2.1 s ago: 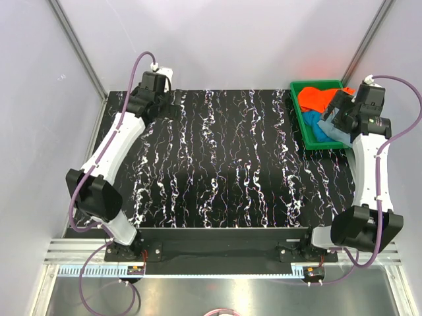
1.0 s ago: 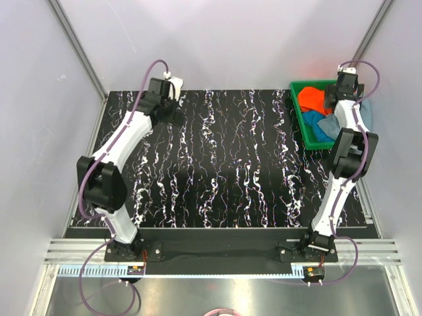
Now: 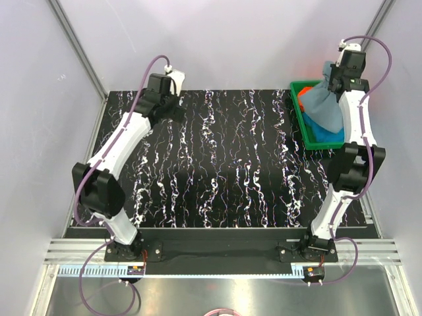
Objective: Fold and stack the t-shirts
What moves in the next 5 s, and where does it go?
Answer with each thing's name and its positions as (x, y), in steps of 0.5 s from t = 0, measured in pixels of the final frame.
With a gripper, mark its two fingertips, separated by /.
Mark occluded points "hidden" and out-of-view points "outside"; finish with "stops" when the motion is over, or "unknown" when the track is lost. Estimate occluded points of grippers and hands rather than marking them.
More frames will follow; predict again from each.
orange t-shirt: (324, 99) (324, 99) (324, 99) (324, 99) (324, 99) (325, 99) (328, 92) (333, 80) (331, 86) (329, 97) (325, 89)
grey-blue t-shirt: (326, 103) (324, 118) (324, 113) (324, 113) (324, 113) (323, 113) (323, 109) (322, 101) (318, 107) (316, 113) (316, 113)
robot's left gripper: (158, 106)/(180, 114) (151, 103)/(174, 110) (154, 106)/(177, 114) (163, 107)/(184, 116) (178, 115)/(198, 126) (188, 117)/(207, 129) (190, 117)/(209, 130) (181, 109)/(202, 121) (176, 113)/(197, 124) (173, 112)/(195, 123) (174, 111)/(196, 121)
robot's right gripper: (337, 86)/(337, 86) (324, 103)/(341, 103) (348, 81)/(367, 84) (343, 98)/(359, 101) (351, 94)/(366, 98) (350, 103)/(350, 103) (348, 85)/(348, 85) (340, 63)/(340, 63) (332, 91)/(335, 91) (323, 84)/(339, 87) (327, 78)/(327, 78)

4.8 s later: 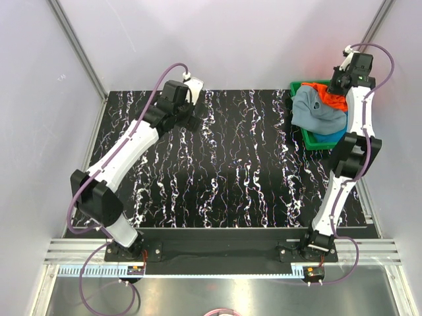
orange t-shirt: (328, 97) (319, 77) (234, 117) (186, 179) (184, 186) (184, 186) (184, 186) (184, 186) (184, 186) (187, 181) (205, 158)
robot's left gripper: (174, 112)/(196, 122) (142, 102)/(166, 103) (104, 104)/(130, 98) (112, 105)/(137, 100) (124, 143)/(146, 138) (111, 150)/(134, 141) (106, 154)/(128, 144) (102, 154)/(125, 143) (105, 156)/(126, 145) (109, 158)/(129, 147) (120, 158)/(140, 151)
robot's right gripper: (327, 90)/(327, 90) (298, 54)/(298, 54) (245, 45)/(245, 45) (262, 80)/(273, 86) (217, 134)/(224, 124) (200, 172)/(202, 159) (176, 171)/(177, 157) (167, 184)/(168, 172) (175, 176)/(176, 170) (179, 160)/(179, 160) (220, 108)/(220, 108)

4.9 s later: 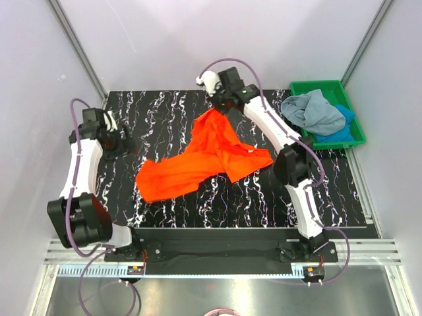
orange t-shirt: (204, 160) (214, 146) (210, 149) (207, 151) (208, 150) (208, 150) (207, 149) (204, 140) (201, 129) (222, 117) (221, 122)
robot's left gripper: (117, 159)/(137, 152) (135, 146)/(155, 142) (146, 131)/(162, 128) (159, 136)/(177, 134) (161, 138)/(175, 136) (157, 139)/(169, 137) (163, 138)/(166, 137) (160, 132)/(160, 132) (147, 85)/(147, 85) (143, 89)/(143, 89) (123, 91)/(123, 91)
robot's right gripper: (216, 110)/(216, 110) (214, 106)/(214, 106) (214, 103)/(214, 103) (218, 112)/(218, 112) (221, 110)/(221, 110) (222, 109)/(222, 109) (221, 111)/(221, 111) (228, 105)/(228, 105) (254, 94)/(254, 94) (278, 70)/(278, 70) (308, 83)/(308, 83)

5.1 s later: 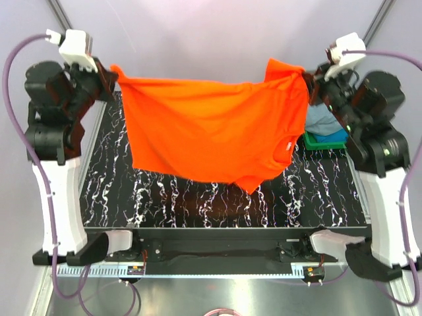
orange t-shirt: (218, 125) (223, 141) (224, 149) (225, 142) (239, 121) (231, 138) (237, 140) (222, 149) (222, 156) (223, 150) (223, 150)
robot's left gripper: (117, 72)/(117, 72) (144, 94)/(144, 94) (159, 112)/(159, 112) (164, 98)/(164, 98) (147, 103)/(147, 103) (128, 115)/(128, 115) (99, 76)/(99, 76) (131, 95)/(131, 95) (157, 125)/(157, 125) (161, 107)/(161, 107) (159, 109)/(159, 109)
robot's right gripper: (304, 72)/(304, 72) (273, 71)/(273, 71) (262, 104)/(262, 104) (266, 94)/(266, 94) (294, 81)/(294, 81) (309, 111)/(309, 111) (339, 72)/(339, 72) (297, 82)/(297, 82) (274, 107)/(274, 107) (273, 93)/(273, 93) (271, 100)/(271, 100)

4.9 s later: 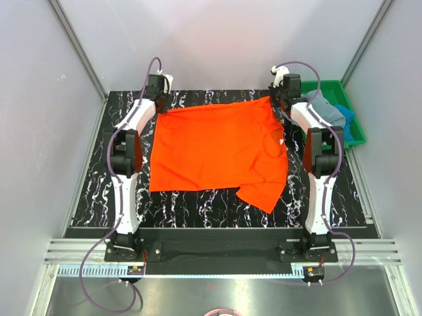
orange t-shirt: (223, 150) (222, 153) (222, 158) (222, 161) stops
robot's left gripper: (160, 110)/(160, 110) (157, 116)/(157, 116) (157, 125)/(157, 125) (157, 134)/(157, 134) (157, 137)/(157, 137) (158, 138)/(158, 138) (159, 140)/(159, 140) (150, 133)/(170, 136) (169, 132)/(186, 136) stops
robot's right gripper: (271, 100)/(271, 100) (272, 107)/(272, 107) (272, 115)/(272, 115) (273, 124)/(273, 124) (273, 133)/(273, 133) (273, 135)/(273, 135) (272, 136)/(272, 136) (267, 134)/(275, 132) (263, 133)/(270, 131) (265, 132)/(267, 132) (264, 136)/(267, 135)

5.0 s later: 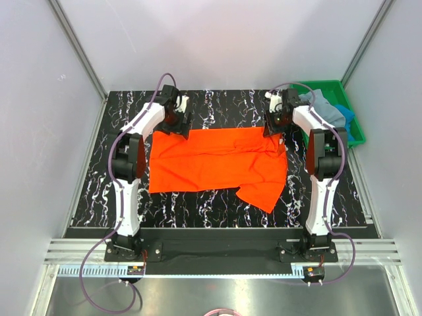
robot's right gripper: (264, 136)/(267, 135) (264, 138)/(265, 138) (263, 139)/(263, 138) (260, 171)/(263, 170) (255, 139)/(261, 136) (256, 137)/(256, 137) (259, 146)/(259, 146) (259, 171)/(266, 168) (264, 141)/(271, 140) (279, 140)/(286, 141) (277, 148)/(283, 150)

